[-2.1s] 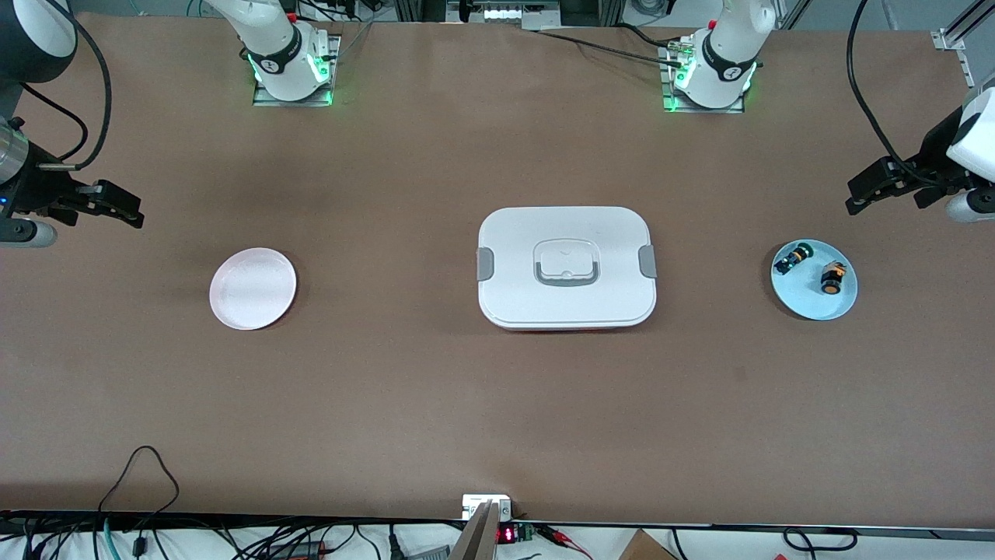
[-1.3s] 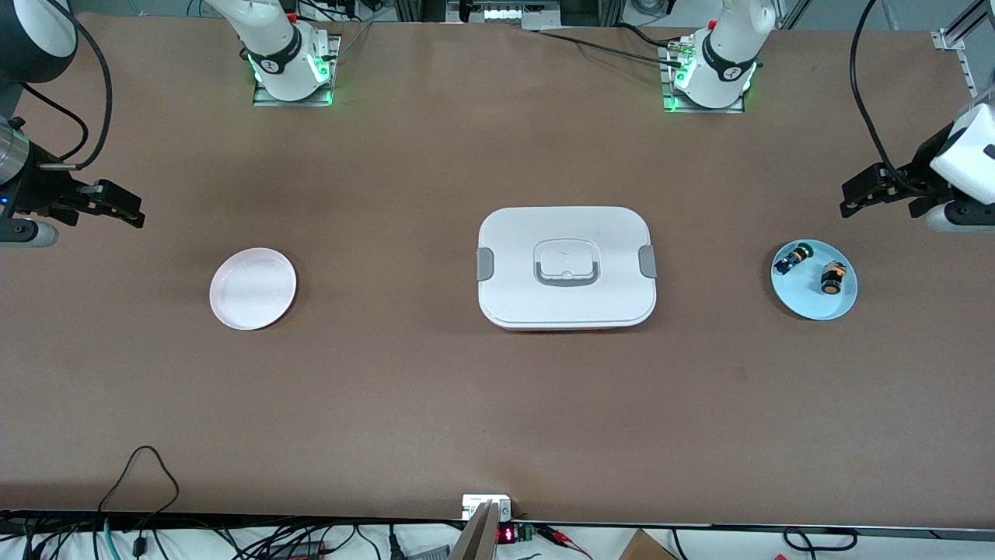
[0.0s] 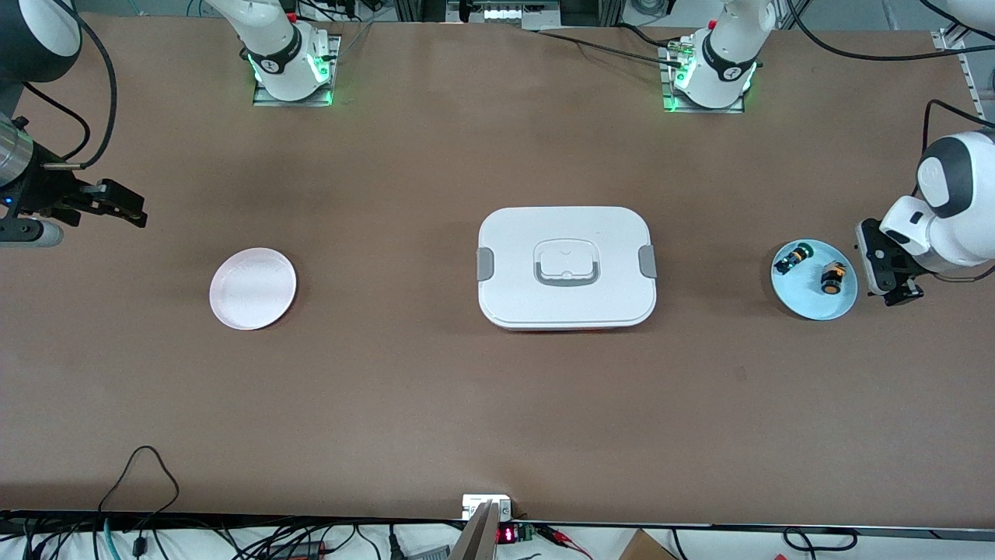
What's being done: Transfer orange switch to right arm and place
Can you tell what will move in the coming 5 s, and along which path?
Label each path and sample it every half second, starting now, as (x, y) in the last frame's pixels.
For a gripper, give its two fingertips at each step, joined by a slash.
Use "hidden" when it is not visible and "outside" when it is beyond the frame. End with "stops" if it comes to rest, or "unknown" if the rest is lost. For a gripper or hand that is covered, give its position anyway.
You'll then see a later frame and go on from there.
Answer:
orange and black switch: (833, 278) (833, 278) (833, 278) (833, 279) (831, 280) (829, 285) (829, 286) (829, 287) (830, 289) (815, 290) (759, 291)
robot's left gripper: (859, 250)/(871, 293) (855, 262)/(851, 301) (850, 264)/(840, 299) (843, 267)/(833, 301) (840, 267)/(830, 301) (844, 269)/(834, 303) (843, 269)/(831, 303) (834, 269)/(822, 302) (831, 274)/(821, 299) (833, 282)/(826, 307) (764, 284)/(767, 313)
robot's right gripper: (80, 220)/(141, 222) (78, 219)/(139, 220) (79, 218)/(140, 220) (80, 218)/(141, 220) (81, 218)/(142, 219) (134, 225)/(184, 223) (233, 234)/(264, 228) (274, 233)/(298, 223) (294, 227)/(315, 212) (369, 216)/(371, 199) (431, 226)/(426, 205)

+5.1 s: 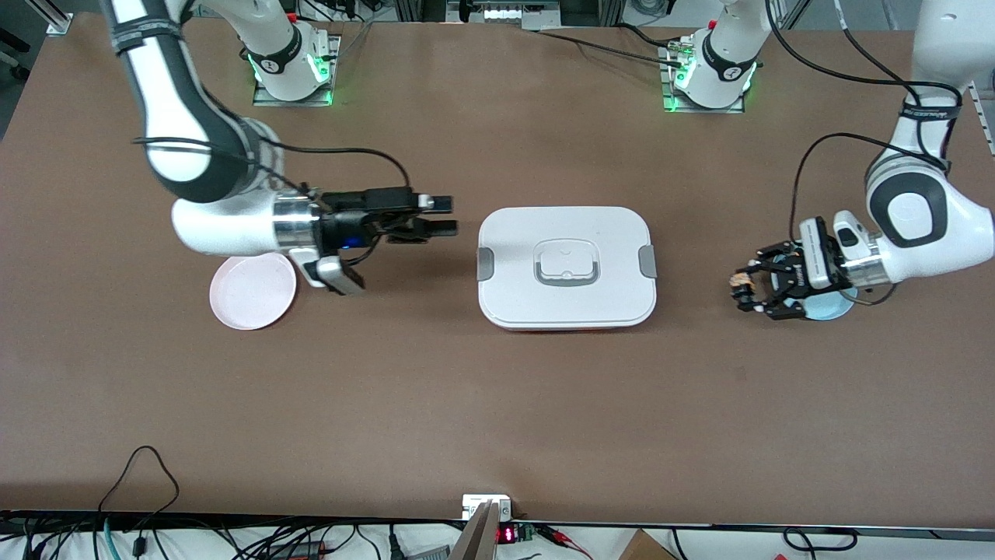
orange and black switch: (743, 291) (667, 265) (590, 238) (530, 222) (521, 226) (521, 230) (520, 230) (519, 230) (504, 243) (435, 258) (345, 268)
robot's left gripper: (738, 277)/(742, 308) (623, 250)/(627, 290) (556, 194)/(556, 243) (522, 195)/(526, 245) (513, 197)/(518, 247) (514, 201)/(518, 250) (514, 201)/(518, 250) (543, 211)/(551, 275) (663, 274)/(684, 334) (770, 290)/(797, 343) (850, 277)/(882, 318)
robot's right gripper: (457, 226)/(453, 205) (523, 222)/(523, 202) (522, 234)/(522, 215) (525, 231)/(526, 212) (528, 229)/(529, 210) (536, 223)/(537, 215) (536, 224)/(537, 215) (536, 228)/(537, 219) (524, 237)/(525, 227) (446, 258)/(452, 246) (341, 270)/(349, 256)

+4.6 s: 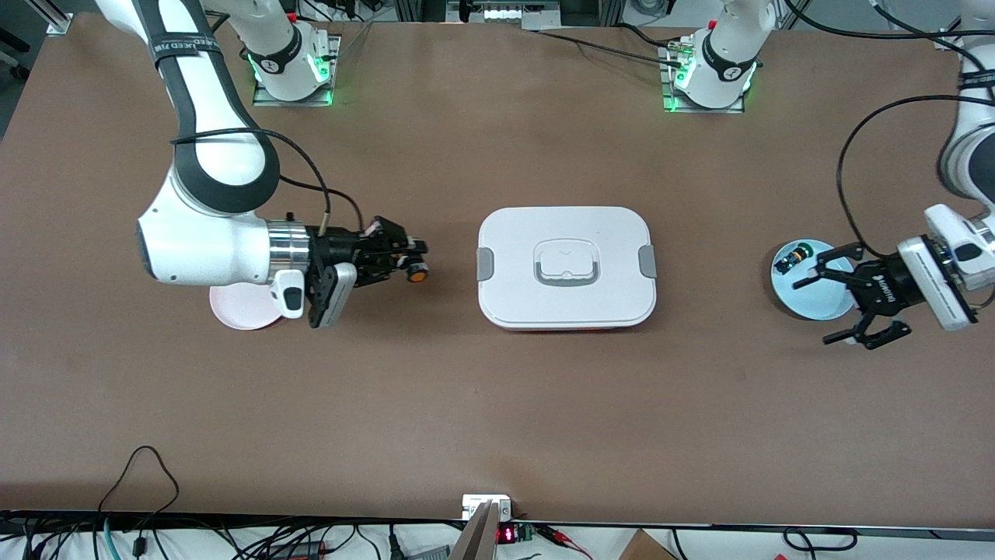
orange and black switch: (415, 261) (324, 271) (268, 280) (263, 281) stops
robot's left gripper: (793, 289)/(821, 340) (863, 273)/(898, 312) (927, 245)/(983, 273) (896, 226)/(961, 240) (868, 225)/(933, 224) (874, 229)/(938, 227) (867, 221)/(930, 219) stops
robot's right gripper: (418, 261)/(426, 248) (314, 272)/(321, 257) (260, 289)/(263, 273) (252, 292)/(252, 278) (250, 292)/(250, 278) (243, 300)/(248, 272) (207, 303)/(236, 267) (203, 267)/(248, 251) (166, 245)/(219, 242) (72, 244)/(136, 247) (78, 236)/(138, 238)

